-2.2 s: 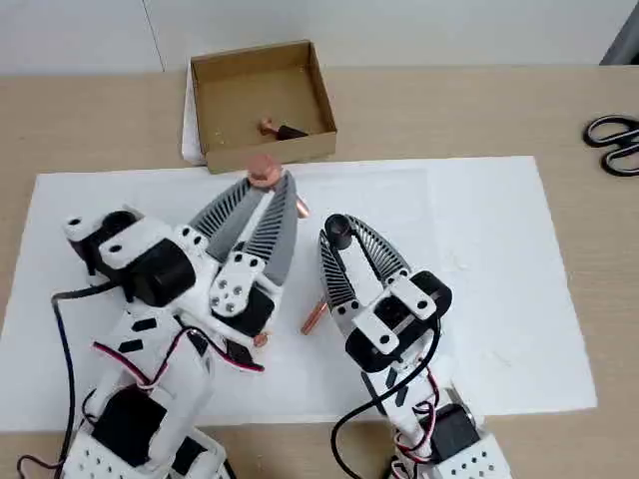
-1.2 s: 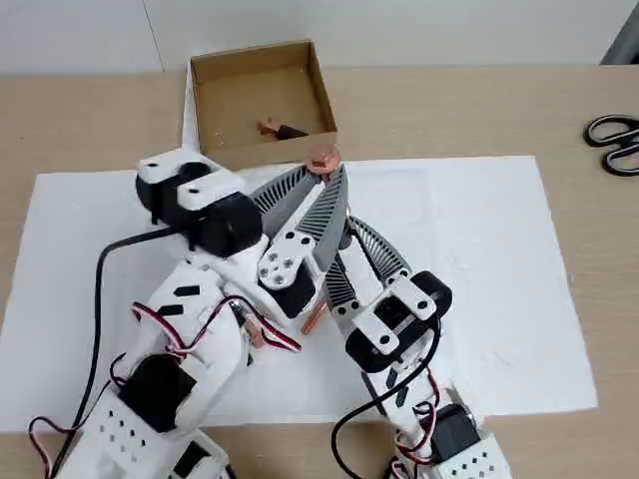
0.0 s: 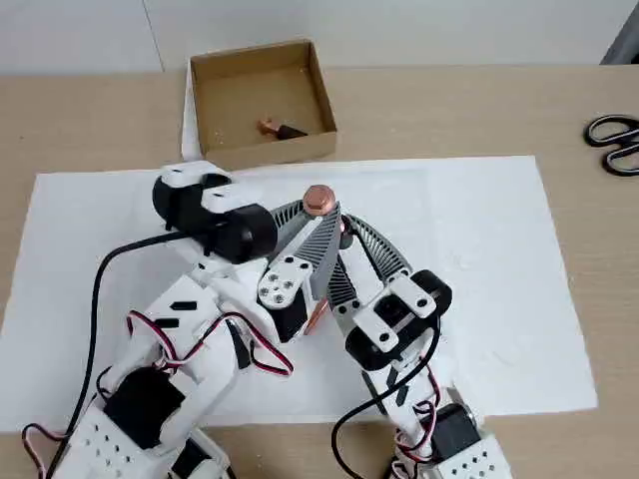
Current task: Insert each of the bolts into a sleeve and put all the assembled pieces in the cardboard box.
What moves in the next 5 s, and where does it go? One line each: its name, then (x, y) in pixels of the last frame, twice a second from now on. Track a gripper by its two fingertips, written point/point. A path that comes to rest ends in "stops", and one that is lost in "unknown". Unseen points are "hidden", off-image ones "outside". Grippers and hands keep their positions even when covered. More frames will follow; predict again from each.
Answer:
copper bolt: (329, 212) (334, 217) (341, 222) (348, 232) (352, 240) (346, 240) (341, 238) (340, 243) (339, 257) (348, 273) (366, 279)
black sleeve: (339, 232) (342, 231) hidden (341, 235) (340, 235) (336, 236) (334, 237) (335, 244) (338, 265) (343, 279) hidden
left gripper: (313, 200)/(338, 203) (320, 202)/(346, 208) (330, 208)/(355, 215) (342, 230)/(369, 244) (341, 241)/(381, 275) (327, 231)/(382, 277) (304, 202)/(368, 248) (260, 181)/(323, 222) (186, 197)/(193, 200) (188, 220)/(194, 221) (201, 245)/(209, 245)
right gripper: (323, 232)/(347, 214) (326, 230)/(350, 213) (327, 230)/(351, 213) (326, 231)/(350, 214) (324, 232)/(348, 214) (321, 233)/(345, 216) (320, 234)/(344, 217) (319, 238)/(343, 222) (319, 250)/(342, 237) (328, 270)/(351, 258) (347, 282)/(369, 268)

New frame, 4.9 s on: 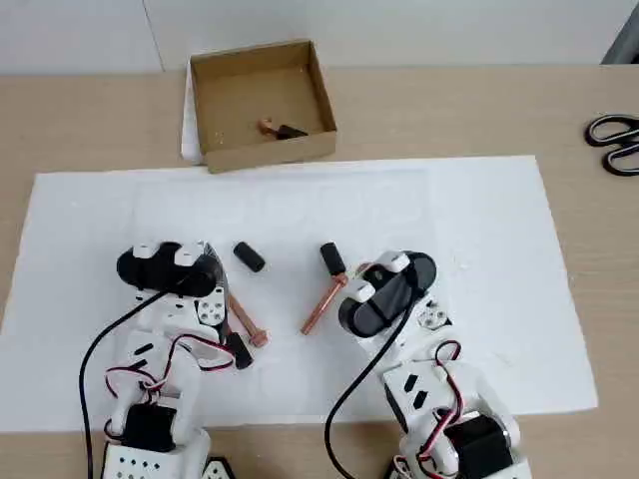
copper bolt: (366, 279) (366, 279) (363, 268) (335, 205) (307, 130) (292, 95) (308, 106) (309, 114) (312, 112) (316, 117) (318, 123)
copper bolt with black sleeve: (284, 131) (284, 131) (284, 131) (284, 131) (284, 131) (284, 131) (284, 131) (284, 132) (285, 138) (284, 145) (280, 149)
left gripper: (200, 242)/(208, 242) (207, 255)/(215, 256) (213, 260)/(221, 261) (213, 260)/(221, 261) (208, 259)/(216, 260) (190, 255)/(198, 255) stops
right gripper: (347, 282)/(369, 268) (347, 282)/(369, 268) (347, 274)/(369, 262) (323, 220)/(345, 210) (297, 146)/(319, 137) (284, 110)/(305, 102) (299, 119)/(320, 112) (300, 126)/(321, 119) (303, 126)/(324, 120) (307, 131)/(328, 125) (305, 133)/(328, 127)

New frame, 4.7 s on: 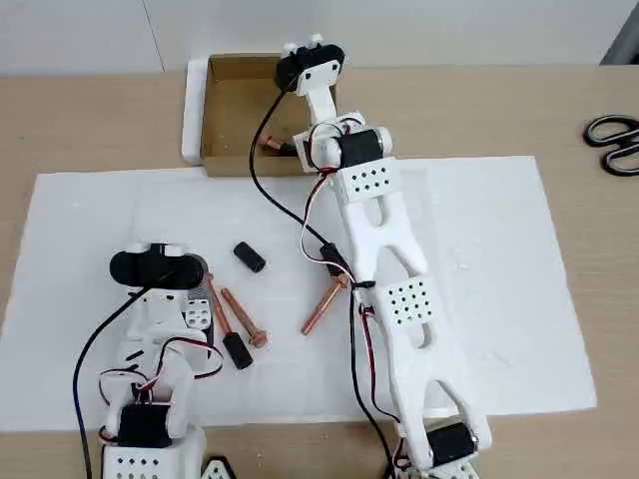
left gripper: (190, 255)/(198, 255) (190, 255)/(198, 255) (190, 255)/(198, 255) (190, 255)/(198, 255) (190, 255)/(198, 255) (190, 255)/(198, 255) (172, 255)/(180, 255) stops
right gripper: (309, 134)/(329, 128) (303, 133)/(327, 127) (299, 133)/(328, 126) (300, 150)/(331, 142) (304, 178)/(335, 169) (308, 205)/(340, 195) (313, 256)/(346, 242) (313, 267)/(345, 253) (314, 267)/(345, 253) (314, 266)/(345, 253) (311, 258)/(335, 248)

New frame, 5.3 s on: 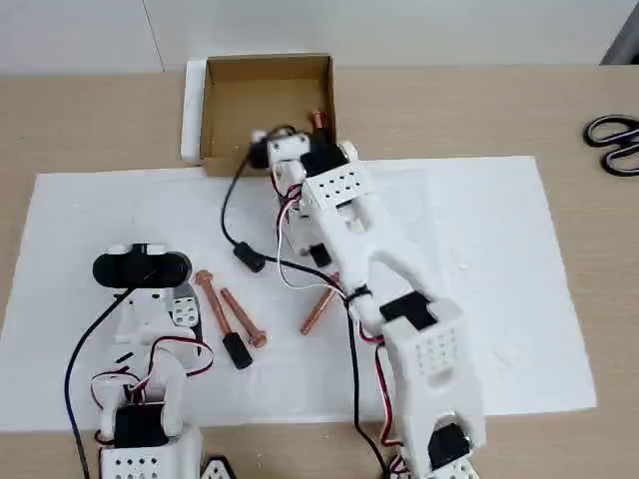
black sleeve: (319, 253) hidden hidden (403, 273) (409, 278) (470, 268) (512, 269) stops
left gripper: (172, 255)/(180, 255) (175, 255)/(182, 255) (182, 256)/(190, 257) (207, 266)/(215, 267) (244, 261)/(252, 264) (292, 269)/(303, 274) (307, 252)/(330, 264) (309, 250)/(339, 266) (311, 261)/(348, 281) (308, 272)/(345, 295) (305, 274)/(339, 294)
right gripper: (308, 252)/(329, 244) (334, 237)/(355, 231) (359, 232)/(382, 226) (382, 267)/(407, 256) (390, 273)/(417, 262) (453, 258)/(484, 254) (497, 255)/(527, 258) stops

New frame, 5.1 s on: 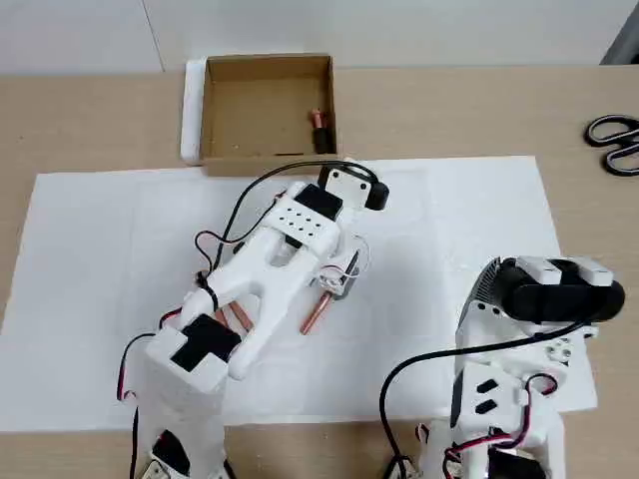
black sleeve: (511, 272) (511, 272) (495, 271) (479, 269) (462, 267) (436, 258) (411, 248) (391, 241) (376, 237) (345, 236) (331, 235)
copper bolt: (323, 302) (309, 296) (313, 286) (317, 275) (321, 264) (313, 240) (306, 216) (306, 189) (311, 160) (301, 155) (302, 171)
left gripper: (305, 273)/(338, 293) (310, 276)/(324, 284) (313, 264)/(328, 272) (316, 252)/(331, 260) (319, 239)/(334, 247) (308, 225)/(327, 233) (296, 211)/(319, 218) (293, 188)/(320, 194) (296, 158)/(325, 164) (280, 146)/(310, 150) (282, 160)/(311, 165)
right gripper: (498, 257)/(527, 260) (498, 257)/(527, 260) (481, 257)/(510, 259) (464, 257)/(493, 257) (446, 256)/(476, 255) (420, 246)/(449, 242) (394, 236)/(421, 229) (374, 230)/(400, 220) (358, 226)/(384, 214) (327, 231)/(352, 215) (314, 235)/(337, 213)

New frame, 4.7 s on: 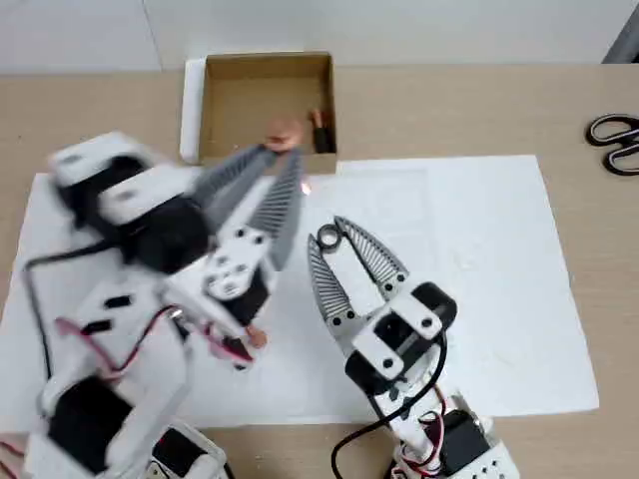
black sleeve: (329, 237) (332, 234) (330, 236) (330, 236) (335, 233) (341, 229) (335, 232) (336, 232) (336, 232) (346, 244) (360, 242)
copper bolt: (294, 159) (308, 180) (305, 184) (332, 203) (329, 216) (323, 234) (338, 231) (339, 230) (339, 230) (347, 239) (361, 233)
left gripper: (269, 145)/(299, 150) (291, 171)/(318, 175) (288, 170)/(316, 177) (319, 191)/(344, 201) (309, 207)/(334, 220) (302, 231)/(329, 247) (329, 242)/(336, 250) (312, 235)/(331, 246) (264, 206)/(319, 234) (216, 210)/(240, 219) (184, 225)/(194, 225)
right gripper: (310, 235)/(334, 217) (316, 235)/(338, 211) (313, 236)/(336, 213) (313, 236)/(336, 213) (319, 234)/(341, 211) (327, 234)/(349, 208) (321, 228)/(346, 210) (321, 227)/(347, 209) (321, 227)/(346, 209) (329, 233)/(352, 217) (342, 226)/(366, 214)

